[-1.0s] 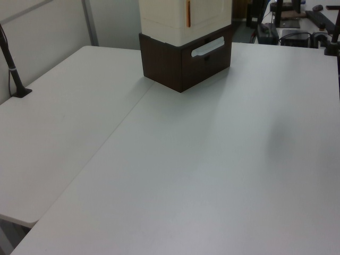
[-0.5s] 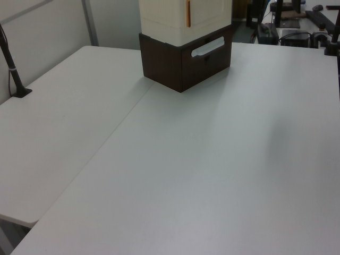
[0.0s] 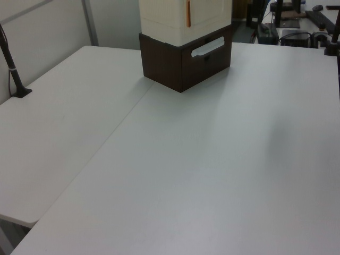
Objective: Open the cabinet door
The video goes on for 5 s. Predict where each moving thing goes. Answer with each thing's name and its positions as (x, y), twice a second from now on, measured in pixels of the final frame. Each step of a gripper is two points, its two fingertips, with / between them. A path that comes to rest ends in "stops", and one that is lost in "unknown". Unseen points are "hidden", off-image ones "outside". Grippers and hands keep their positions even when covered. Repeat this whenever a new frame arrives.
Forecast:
gripper: (259, 22)/(254, 30) (256, 19)/(250, 27) (237, 11)/(229, 20) (216, 12)/(210, 15) (204, 10)/(197, 11) (194, 9)/(186, 9) (191, 10)/(184, 10) (189, 11)/(185, 11) (188, 11)/(186, 11) (189, 11)/(187, 11) (197, 12)/(194, 12)

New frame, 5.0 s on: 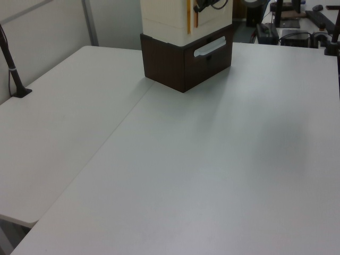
cream cabinet door with orange handle: (210, 10) (213, 11) (219, 12) (224, 12) (226, 13) (227, 13) (230, 12) (245, 10) (253, 7) (257, 5) (258, 4)
gripper: (198, 12)/(195, 12) (203, 12)/(201, 13) (228, 11)/(216, 13) (248, 5)/(234, 8) outside (240, 2)/outside (241, 6)/outside (258, 5)/(241, 3) outside outside outside

